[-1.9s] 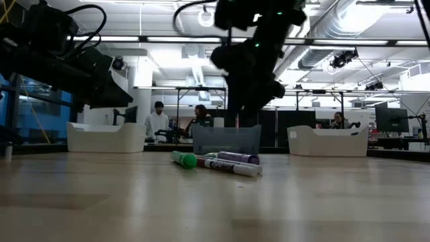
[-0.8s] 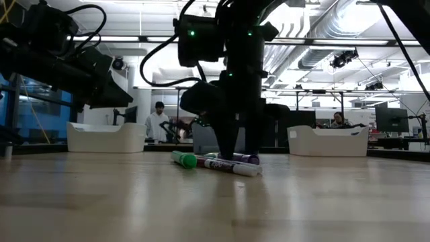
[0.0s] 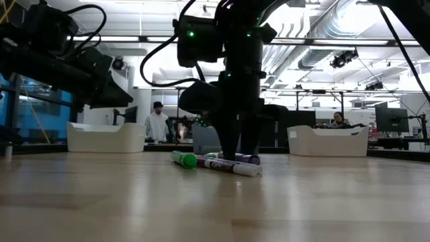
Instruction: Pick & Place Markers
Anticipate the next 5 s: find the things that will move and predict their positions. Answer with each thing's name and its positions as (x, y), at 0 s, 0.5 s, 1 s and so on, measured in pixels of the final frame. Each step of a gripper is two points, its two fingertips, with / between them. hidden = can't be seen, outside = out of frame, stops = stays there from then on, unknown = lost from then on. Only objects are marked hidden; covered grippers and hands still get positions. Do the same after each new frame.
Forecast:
purple marker: (238, 158) (239, 159) (251, 148) (251, 112) (230, 97) (226, 100) (233, 115) (242, 125) (246, 127) (246, 144) (246, 149)
robot's right gripper: (230, 170)/(241, 169) (233, 169)/(238, 169) (244, 152)/(247, 152) (253, 111)/(255, 110) (230, 99)/(233, 98) (217, 97)/(220, 98) (228, 116)/(231, 117) (236, 126)/(239, 127) (242, 129)/(246, 129) (241, 128)/(247, 129) (235, 125)/(242, 127)

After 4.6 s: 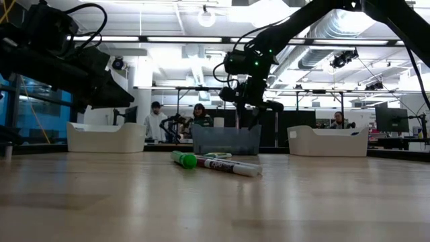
slim white and green marker: (217, 155) (217, 155) (217, 155) (217, 155) (217, 155) (217, 155) (217, 155) (217, 155) (218, 155) (228, 156) (229, 156)
robot's right gripper: (241, 128)/(247, 129) (235, 125)/(241, 127) (230, 123)/(236, 125) (227, 117)/(231, 117) (219, 117)/(219, 117) (209, 113)/(204, 112) (211, 133)/(204, 131) (216, 158)/(207, 156) (217, 159)/(209, 157) (213, 158)/(212, 158) (200, 154)/(200, 154)

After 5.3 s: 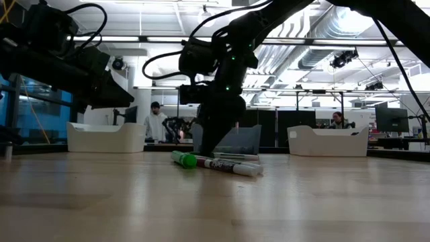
slim white and green marker: (226, 156) (224, 155) (218, 142) (203, 122) (189, 102) (174, 83) (164, 59) (153, 36) (149, 26) stops
robot's left gripper: (129, 105)/(133, 100) (129, 105)/(133, 100) (129, 105)/(133, 100) (129, 104)/(133, 100) (130, 104)/(133, 100) (129, 106)/(132, 101) (138, 86)/(137, 80) (142, 49)/(139, 40) (168, 40)/(166, 29) (167, 42)/(166, 31) (166, 38)/(166, 37)
robot's right gripper: (202, 155)/(202, 155) (199, 154)/(199, 154) (194, 139)/(194, 139) (175, 92)/(176, 92) (158, 69)/(158, 69) (157, 67)/(157, 67) (150, 45)/(150, 46) (141, 4)/(142, 5) outside (141, 2)/(142, 4) (141, 3)/(142, 4)

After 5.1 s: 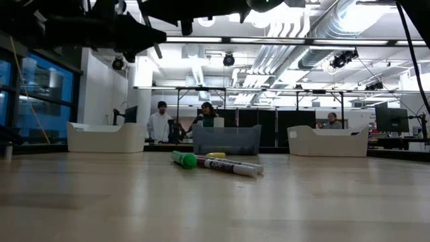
slim white and green marker: (149, 28) (148, 30) (149, 34) (142, 45) (132, 63) (122, 93) (118, 114) hidden hidden hidden hidden
robot's left gripper: (166, 38)/(166, 37) (166, 41)/(166, 39) (166, 45)/(166, 44) (155, 57)/(156, 56) (140, 72)/(141, 72) (125, 98)/(126, 98) (126, 114)/(128, 114) (118, 123)/(120, 122) (120, 122)/(124, 119) (119, 122)/(126, 118) (149, 100)/(153, 95)
robot's right gripper: (142, 4)/(142, 5) (143, 8)/(144, 11) outside/(167, 3) (197, 38)/(199, 41) (198, 69)/(201, 72) (196, 70)/(199, 73) (195, 69)/(199, 72) (194, 66)/(197, 70) (190, 60)/(193, 64) (189, 60)/(192, 64) (199, 63)/(202, 67)

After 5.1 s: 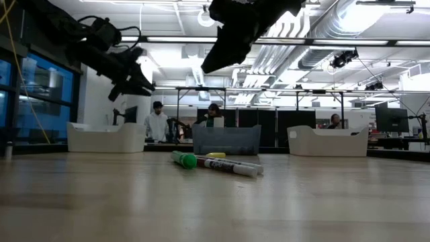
yellow highlighter: (216, 155) (216, 155) (216, 155) (216, 155) (216, 156) (217, 156) (222, 156) (223, 156) (227, 156) stops
robot's left gripper: (151, 95)/(154, 90) (153, 78)/(153, 72) (146, 57)/(145, 49) (136, 45)/(133, 36) (134, 41)/(131, 33) (134, 42)/(132, 34) (134, 43)/(133, 34) (131, 48)/(130, 40) stops
robot's right gripper: (201, 65)/(203, 68) (216, 85)/(214, 85) (224, 120)/(219, 118) (224, 140)/(216, 137) (216, 139)/(209, 136) (218, 157)/(211, 155) (227, 161)/(223, 162) (230, 170)/(225, 167) (238, 171)/(234, 170) (239, 172)/(237, 171) (239, 170)/(238, 169)

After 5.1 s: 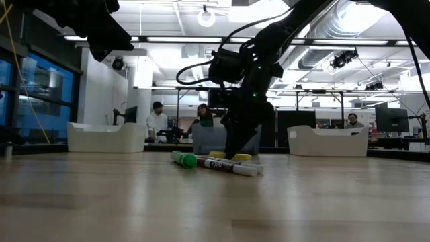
yellow highlighter: (230, 156) (242, 127) (261, 97) (279, 97) (297, 104) (315, 114) (314, 124) (321, 131) hidden hidden hidden
robot's left gripper: (132, 50)/(130, 42) (157, 69)/(157, 63) (188, 81)/(189, 76) (183, 78)/(183, 73) (164, 49)/(161, 41) (130, 36)/(124, 28) (123, 40)/(118, 31) (123, 40)/(118, 32) (123, 41)/(118, 32) (122, 42)/(117, 33) (121, 44)/(116, 36)
robot's right gripper: (238, 166)/(237, 166) (240, 132)/(240, 132) (255, 99)/(255, 99) (279, 98)/(279, 98) (287, 103)/(288, 103) (312, 112)/(313, 112) (310, 125)/(311, 125) (320, 135)/(321, 134) (313, 135)/(318, 134) (302, 130)/(307, 130) (291, 126)/(296, 126)

